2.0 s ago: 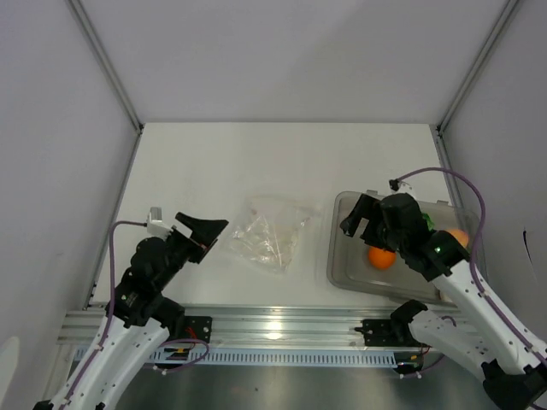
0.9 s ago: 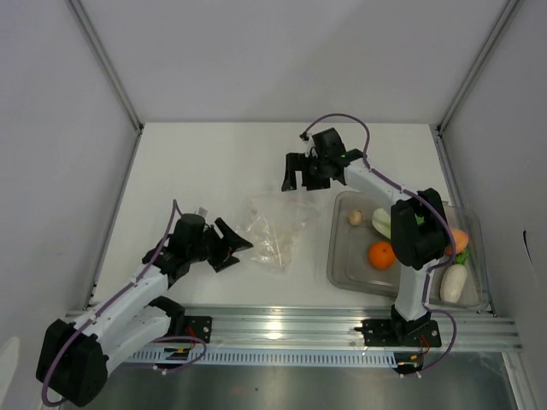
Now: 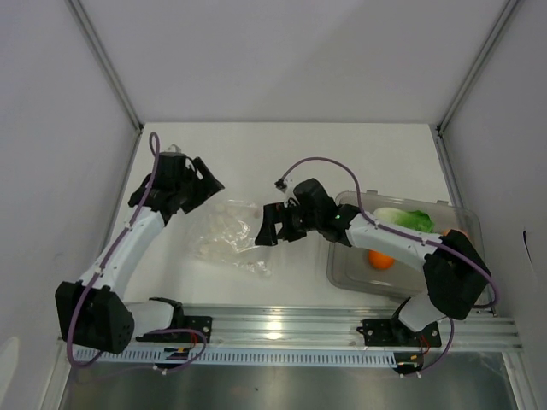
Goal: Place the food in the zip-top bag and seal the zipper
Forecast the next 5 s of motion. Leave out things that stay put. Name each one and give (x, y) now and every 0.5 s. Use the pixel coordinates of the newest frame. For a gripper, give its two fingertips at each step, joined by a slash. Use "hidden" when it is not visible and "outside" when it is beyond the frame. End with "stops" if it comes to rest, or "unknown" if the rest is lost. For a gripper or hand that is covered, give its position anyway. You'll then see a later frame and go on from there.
clear zip-top bag: (232, 236) (232, 236) (232, 236) (232, 236) (232, 236) (233, 236) (233, 236) (231, 235) (234, 242) (233, 248) (232, 249)
robot's left gripper: (203, 201)/(222, 187) (215, 215)/(235, 206) (224, 227)/(240, 225) (232, 232)/(247, 232) (235, 232)/(251, 233) (238, 234)/(254, 235) (241, 237)/(257, 239) (244, 246)/(260, 249) (239, 243)/(257, 247) (241, 245)/(260, 249) (238, 249)/(255, 251)
robot's right gripper: (256, 242)/(277, 237) (264, 234)/(281, 236) (267, 228)/(280, 233) (270, 236)/(284, 243) (277, 243)/(292, 248) (270, 239)/(281, 244) (265, 226)/(273, 232) (265, 223)/(265, 223) (258, 223)/(258, 223) (258, 235)/(258, 235) (256, 235)/(256, 235)

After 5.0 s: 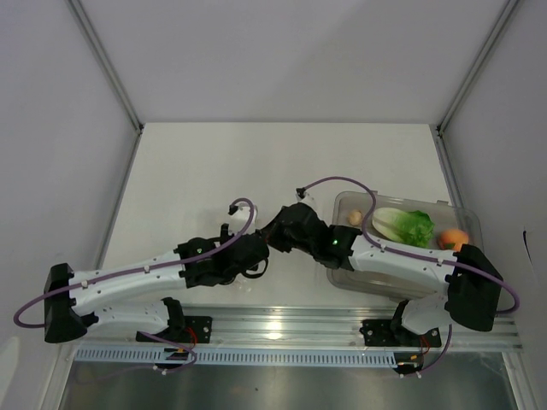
clear zip-top bag: (232, 249) (232, 249) (234, 252) (238, 255) (238, 255) (243, 255) (248, 255) (245, 251) (243, 246) (248, 242) (252, 242)
robot's left gripper: (238, 248)/(255, 251) (238, 250)/(258, 254) (235, 250)/(257, 253) (240, 249)/(251, 251) (235, 248)/(251, 251) (229, 244)/(254, 249) (243, 245)/(249, 246) (252, 245)/(252, 245) (254, 243)/(254, 243) (259, 241)/(259, 241) (255, 238)/(262, 240)
robot's right gripper: (256, 235)/(256, 235) (256, 235)/(256, 235) (258, 240)/(258, 240) (258, 240)/(258, 240) (257, 239)/(257, 239) (263, 242)/(263, 242) (260, 242)/(260, 242) (256, 233)/(277, 245) (277, 236)/(303, 245) (273, 256)/(291, 260) (275, 247)/(275, 247)

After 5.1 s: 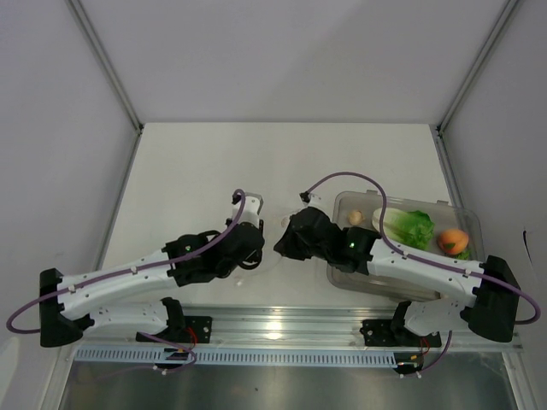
clear zip-top bag: (252, 242) (253, 241) (252, 239) (253, 237) (257, 239) (260, 241) (260, 241) (261, 242) stops
robot's left gripper: (255, 238)/(263, 240) (258, 236)/(260, 237) (262, 233)/(262, 233) (258, 228)/(258, 228) (264, 232)/(264, 232) (267, 237)/(267, 237) (268, 237)/(268, 237) (268, 238)/(268, 238) (269, 237)/(269, 237) (271, 240)/(271, 240) (273, 244)/(273, 244)
robot's right gripper: (275, 247)/(275, 247) (279, 251)/(279, 251) (277, 250)/(299, 252) (334, 216)/(366, 224) (378, 214)/(412, 214) (392, 206)/(418, 227) (408, 226)/(416, 257) (406, 221)/(418, 250) (383, 209)/(413, 220) (399, 222)/(429, 208) (395, 232)/(420, 214)

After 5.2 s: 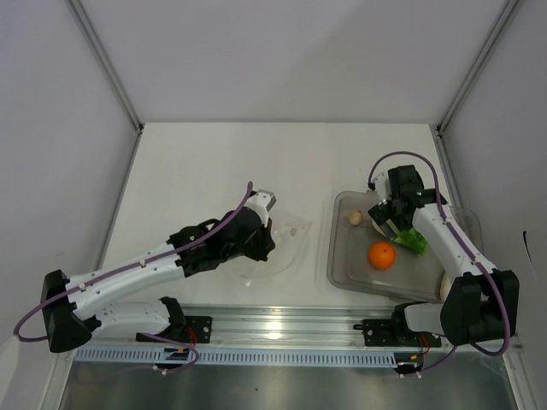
clear zip-top bag: (264, 245) (264, 246) (265, 246) (265, 246) (264, 246) (266, 242) (268, 237) (269, 236) (271, 236) (274, 234) (274, 230)
green and white lettuce: (403, 230) (402, 230) (401, 230) (400, 231) (395, 233) (364, 240) (332, 247) (312, 253) (303, 260) (301, 263) (302, 250)
robot's left gripper: (273, 245)/(273, 245) (274, 246)/(274, 246) (275, 247)/(275, 247) (275, 247)/(275, 247) (273, 247)/(273, 247) (272, 240)/(272, 240) (275, 234)/(275, 234) (275, 232)/(275, 232) (278, 233)/(278, 233) (278, 235)/(278, 235) (289, 246)/(289, 246)
robot's right gripper: (395, 234)/(420, 215) (394, 234)/(418, 216) (390, 233)/(413, 217) (397, 228)/(402, 224) (396, 227)/(402, 223) (375, 213)/(382, 211) (331, 225)/(336, 225) (318, 252)/(321, 254) (303, 251)/(307, 255) (304, 257)/(308, 261) (303, 237)/(307, 240)

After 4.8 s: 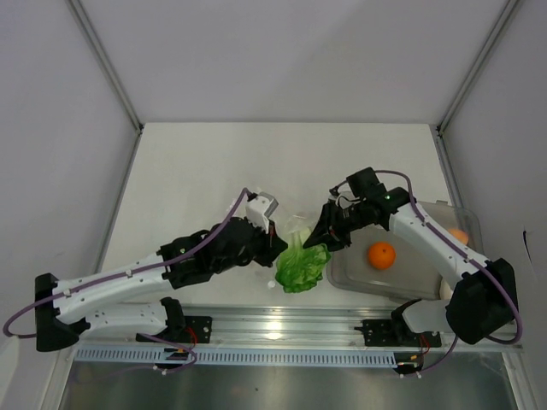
clear zip-top bag: (275, 232) (276, 230) (282, 232) (286, 241) (289, 251) (294, 274) (296, 277) (292, 270) (294, 262) (300, 251) (285, 252)
green and white lettuce: (302, 259) (303, 243) (305, 239) (298, 242) (289, 252) (293, 276) (294, 280) (287, 275) (290, 271) (300, 263) (284, 260)
robot's left gripper: (287, 244)/(287, 244) (286, 248)/(286, 248) (298, 257)/(298, 257) (308, 264)/(308, 264) (310, 251)/(310, 251) (303, 254)/(303, 254) (294, 250)/(294, 250) (293, 254)/(293, 254) (293, 257)/(293, 257) (284, 255)/(284, 255) (273, 250)/(273, 250)
robot's right gripper: (305, 247)/(309, 251) (299, 238)/(304, 240) (305, 232)/(309, 234) (298, 238)/(302, 240) (294, 246)/(298, 248) (281, 245)/(308, 249) (301, 238)/(326, 240) (323, 227)/(346, 230) (321, 249)/(330, 250) (309, 226)/(309, 226) (302, 240)/(302, 240)

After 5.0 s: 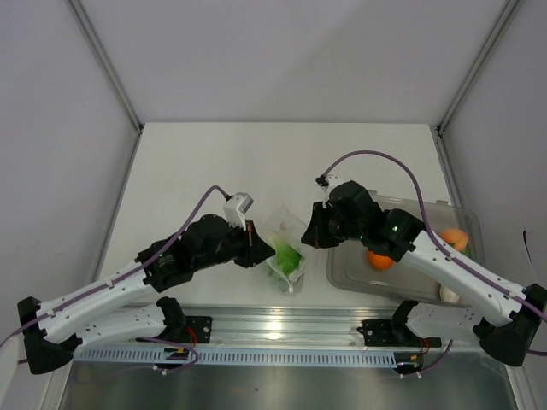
clear zip-top bag: (285, 251) (284, 257) (284, 257) (285, 258) (286, 259) (288, 261) (289, 263) (289, 264) (289, 264) (287, 263) (284, 263)
green and white lettuce: (285, 259) (280, 271) stops
white radish with green leaves: (455, 278) (455, 278) (455, 278) (455, 278) (455, 278) (455, 278) (453, 277) (447, 274) (440, 269) (428, 234) (342, 229)
robot's right gripper: (302, 239)/(302, 239) (303, 237)/(319, 236) (360, 209)/(392, 219) (418, 243)/(443, 268) (447, 257)/(463, 287) (445, 260)/(458, 289) (444, 267)/(458, 293) (438, 266)/(454, 288) (435, 270)/(445, 285) (425, 235)/(437, 251) (335, 219)/(350, 224)

